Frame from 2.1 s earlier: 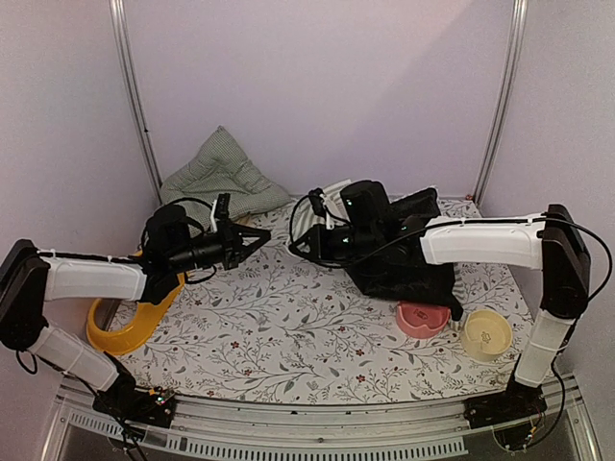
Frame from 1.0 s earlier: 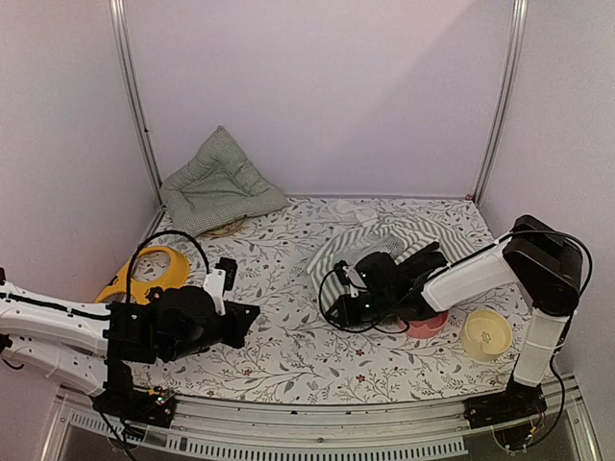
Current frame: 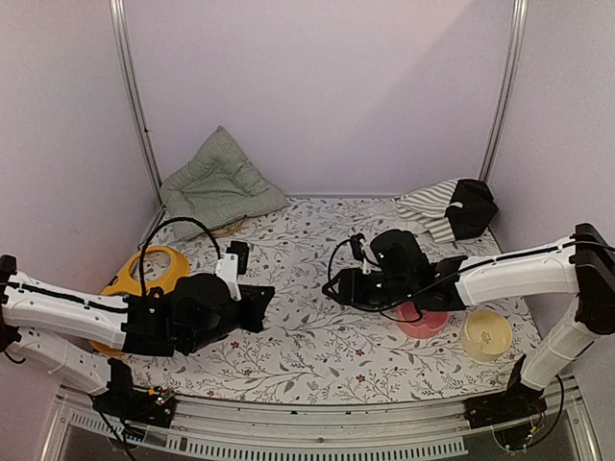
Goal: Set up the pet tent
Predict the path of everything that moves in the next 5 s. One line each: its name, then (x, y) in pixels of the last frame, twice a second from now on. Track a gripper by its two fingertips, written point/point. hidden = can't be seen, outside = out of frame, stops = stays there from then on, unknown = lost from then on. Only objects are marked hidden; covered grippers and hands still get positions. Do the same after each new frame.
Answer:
robot's left gripper: (272, 291)/(272, 291) (288, 289)/(288, 289) (296, 288)/(296, 288) (299, 286)/(308, 288) (307, 292)/(313, 293) (311, 313)/(313, 314) (316, 309)/(319, 310) (317, 306)/(317, 306) (319, 300)/(319, 300) (323, 295)/(323, 295) (328, 289)/(328, 289)
robot's right gripper: (322, 291)/(337, 293) (311, 244)/(329, 256) (307, 254)/(307, 255) (311, 255)/(312, 256) (314, 259)/(315, 260) (315, 261)/(316, 261) (316, 263)/(317, 263) (315, 262)/(322, 265) (360, 229)/(389, 240) (426, 211)/(448, 204) (423, 211)/(440, 195)

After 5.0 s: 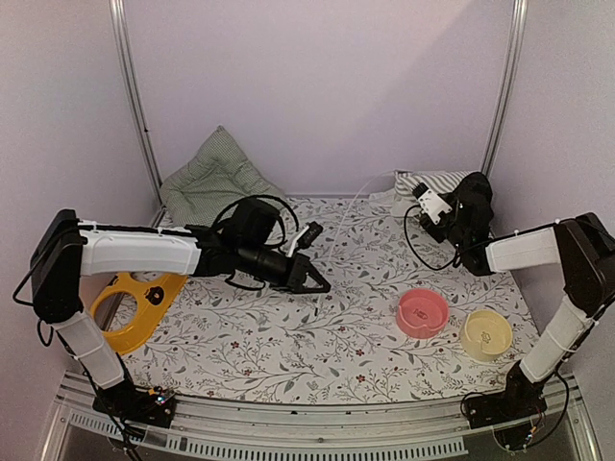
striped fabric pet tent: (443, 200) (444, 199) (445, 198) (440, 192) (402, 187) (377, 192) (371, 206) (368, 211) stops
robot's left gripper: (328, 289)/(328, 289) (330, 286)/(330, 286) (331, 286)/(331, 286) (337, 274)/(337, 274) (336, 260)/(336, 260) (305, 221)/(305, 221) (308, 219)/(308, 219) (314, 219)/(314, 219) (317, 227)/(317, 227) stops
robot's right gripper: (423, 211)/(440, 195) (423, 214)/(438, 198) (430, 200)/(438, 191) (429, 177)/(431, 175) (369, 163)/(371, 161) (332, 212)/(334, 210) (322, 269)/(323, 266) (318, 276)/(320, 274) (310, 279)/(311, 276) stops

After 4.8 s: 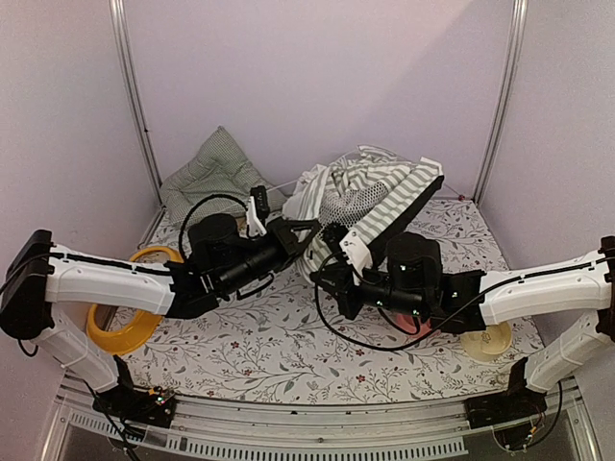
robot's left gripper: (318, 224)/(318, 224) (319, 224)/(319, 224) (315, 228)/(315, 228) (318, 227)/(318, 227) (322, 232)/(322, 232) (324, 237)/(324, 237) (326, 237)/(326, 237) (330, 237)/(330, 237) (328, 236)/(328, 236) (328, 232)/(328, 232) (326, 231)/(326, 231)
robot's right gripper: (310, 277)/(312, 275) (307, 273)/(309, 271) (306, 271)/(308, 270) (308, 270)/(309, 269) (308, 274)/(309, 273) (304, 279)/(312, 273) (311, 272)/(315, 269) (315, 269)/(319, 267) (317, 264)/(320, 263) (319, 257)/(326, 255) (317, 253)/(323, 251)

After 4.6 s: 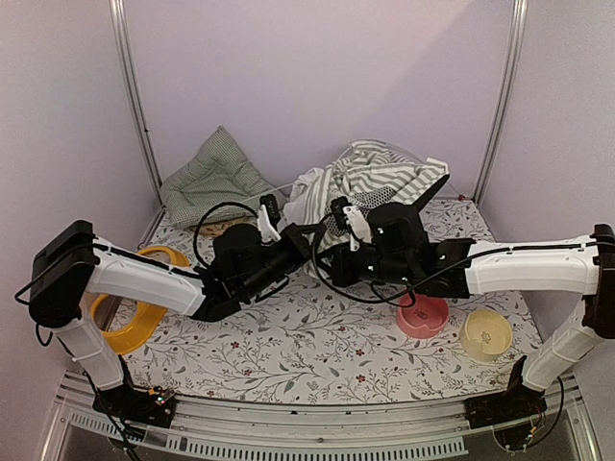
striped fabric pet tent: (365, 203) (367, 203) (370, 203) (372, 204) (371, 206) (371, 208) (367, 209) (367, 212) (363, 224) (359, 238) (356, 251)
robot's left gripper: (326, 230)/(326, 230) (325, 231)/(325, 231) (326, 243)/(333, 238) (319, 210)/(331, 202) (315, 214)/(335, 210) (331, 214)/(331, 214) (323, 218)/(323, 217) (317, 219)/(317, 219) (299, 219)/(299, 219) (284, 241)/(284, 241) (284, 251)/(284, 251)
robot's right gripper: (319, 255)/(321, 254) (317, 252)/(320, 251) (344, 241)/(346, 240) (343, 246)/(344, 246) (341, 248)/(342, 248) (337, 257)/(338, 257) (327, 239)/(329, 239) (315, 244)/(328, 239) (339, 243)/(364, 234) (379, 206)/(407, 203) (395, 216)/(423, 212)

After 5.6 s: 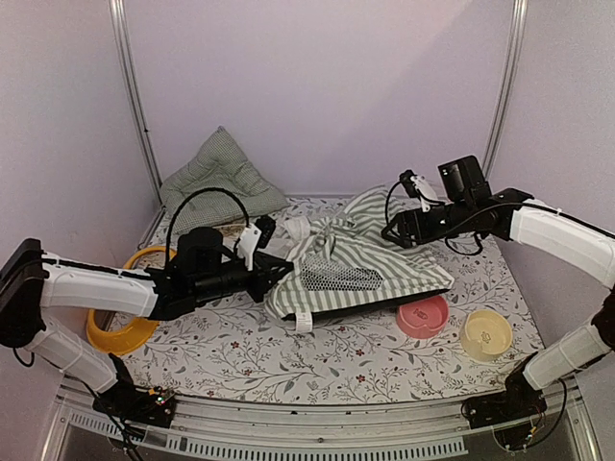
striped fabric pet tent: (357, 261) (354, 275) (352, 286) (352, 287) (352, 289) (353, 290) (353, 290) (353, 290) (353, 290) (353, 290) (358, 273)
robot's left gripper: (291, 266)/(291, 266) (295, 273)/(295, 273) (298, 280)/(298, 280) (299, 284)/(299, 284) (296, 284)/(308, 293) (275, 329)/(284, 333) (281, 348)/(287, 349) (282, 346)/(287, 346) (287, 347)/(292, 348) (291, 347)/(291, 347) (296, 322)/(296, 322)
robot's right gripper: (382, 234)/(406, 228) (354, 242)/(376, 236) (338, 231)/(352, 237) (331, 244)/(337, 249) (330, 251)/(331, 251) (331, 252)/(331, 252) (331, 252)/(331, 252) (331, 251)/(331, 251) (331, 251)/(331, 251) (331, 251)/(331, 251) (328, 238)/(328, 238)

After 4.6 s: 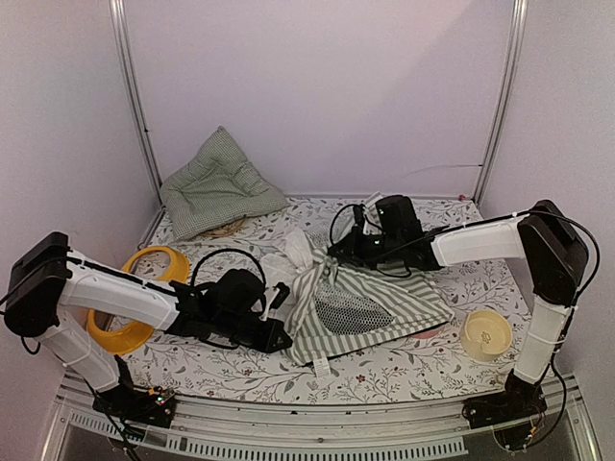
striped fabric pet tent: (353, 290) (359, 270) (364, 255) (364, 251) (365, 252) (365, 251) (365, 250) (365, 249) (365, 248) (366, 246) (367, 243)
robot's left gripper: (291, 346)/(291, 346) (296, 319)/(296, 319) (297, 298)/(297, 298) (303, 303)/(303, 303) (305, 305)/(305, 305) (307, 305)/(307, 305) (308, 306)/(308, 306) (309, 306)/(309, 306) (314, 306)/(314, 306) (318, 307)/(318, 307) (329, 306)/(329, 306)
robot's right gripper: (330, 251)/(331, 251) (327, 235)/(327, 235) (325, 221)/(325, 221) (323, 221)/(323, 221) (321, 224)/(321, 225) stops

